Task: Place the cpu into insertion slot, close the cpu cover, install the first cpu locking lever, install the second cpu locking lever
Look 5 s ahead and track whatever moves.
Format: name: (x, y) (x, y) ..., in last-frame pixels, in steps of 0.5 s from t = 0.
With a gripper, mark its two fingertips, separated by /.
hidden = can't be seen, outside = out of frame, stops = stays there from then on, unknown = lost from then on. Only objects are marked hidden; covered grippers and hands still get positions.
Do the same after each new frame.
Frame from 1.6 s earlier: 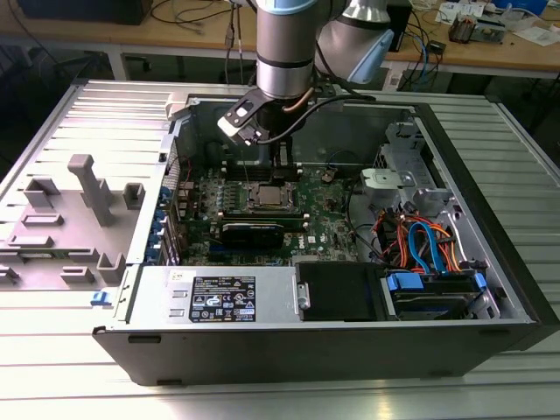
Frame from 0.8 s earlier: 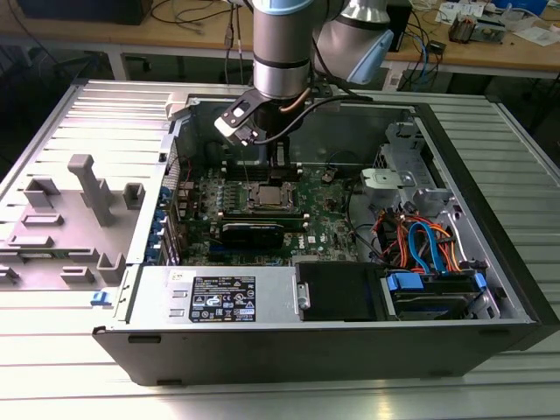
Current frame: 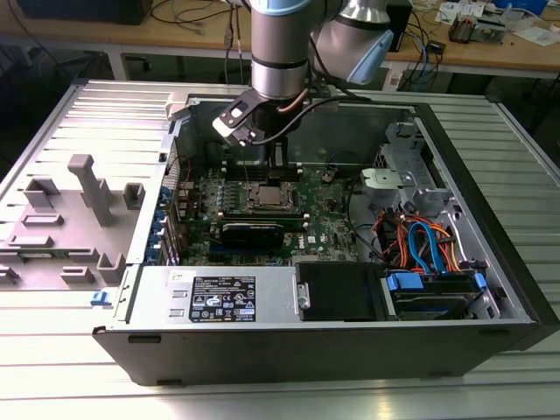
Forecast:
gripper: (274, 185)/(274, 185) (271, 185)/(271, 185) (268, 187)/(268, 187) (262, 190)/(262, 190) (259, 193)/(259, 192) (259, 194)/(259, 194) (259, 195)/(259, 195) (259, 193)/(259, 193) (265, 193)/(265, 193) (271, 194)/(271, 193) (271, 194)/(271, 193)

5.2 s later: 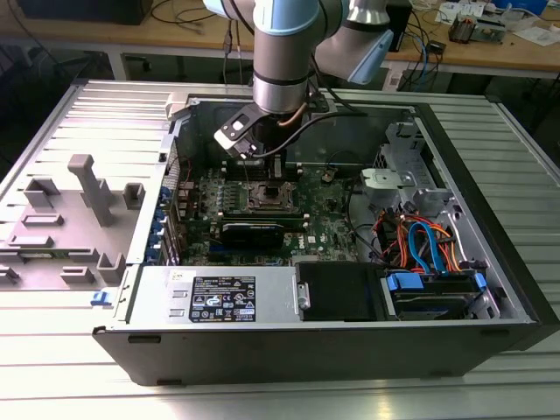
gripper: (271, 194)/(271, 193) (271, 194)/(271, 193) (272, 192)/(271, 192) (272, 190)/(272, 189) (272, 187)/(272, 187) (272, 183)/(272, 183) (272, 179)/(272, 179) stops

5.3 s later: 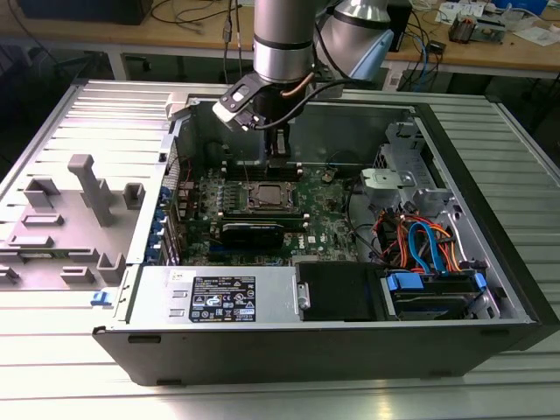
gripper: (273, 175)/(273, 175) (274, 175)/(274, 175) (274, 175)/(274, 175) (275, 175)/(275, 175) (271, 175)/(271, 175) (261, 175)/(260, 175) stops

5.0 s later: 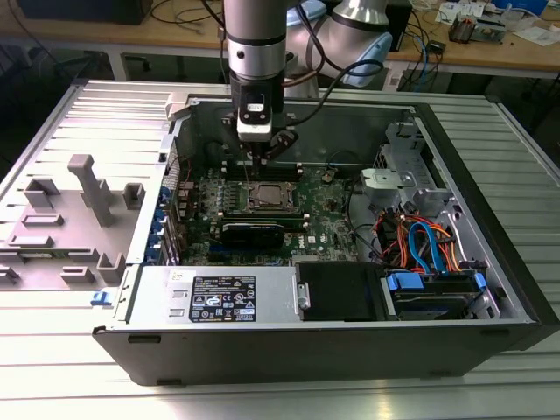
gripper: (260, 172)/(260, 172) (261, 171)/(260, 171) (260, 169)/(260, 169) (260, 169)/(259, 169) (259, 169)/(259, 169) (258, 169)/(258, 169) (253, 169)/(252, 169) (242, 169)/(242, 169) (236, 169)/(236, 169) stops

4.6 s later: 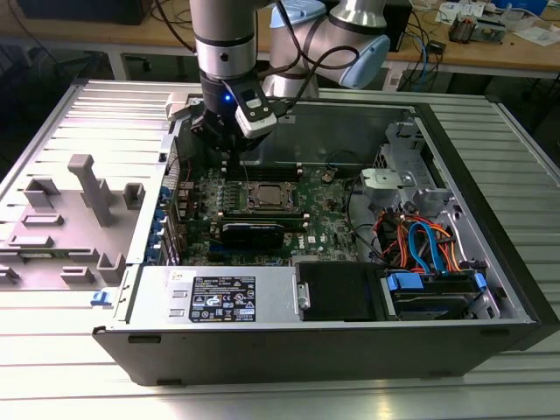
second metal CPU locking lever: (246, 172) (246, 172) (246, 172) (246, 172) (246, 172) (247, 172) (248, 172) (252, 171) (262, 174) stops
gripper: (236, 166)/(236, 166) (234, 164)/(233, 164) (233, 162)/(232, 162) (233, 159)/(233, 159) (235, 159)/(235, 159) (238, 159)/(238, 159) (242, 160)/(242, 160) (247, 160)/(247, 160) (252, 161)/(252, 161) stops

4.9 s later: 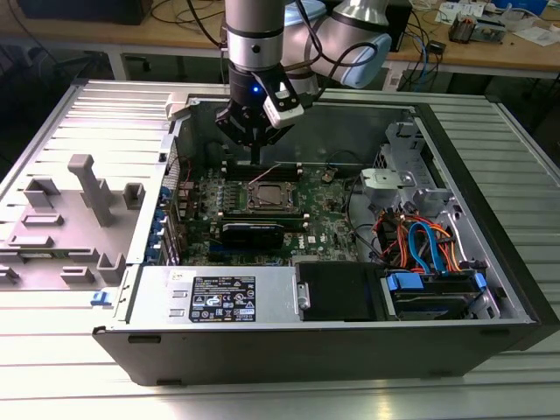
gripper: (255, 161)/(255, 161) (255, 161)/(255, 161) (256, 161)/(255, 161) (259, 164)/(258, 164) (260, 166)/(260, 166) (260, 167)/(260, 167) (261, 168)/(261, 168) (264, 168)/(264, 168) stops

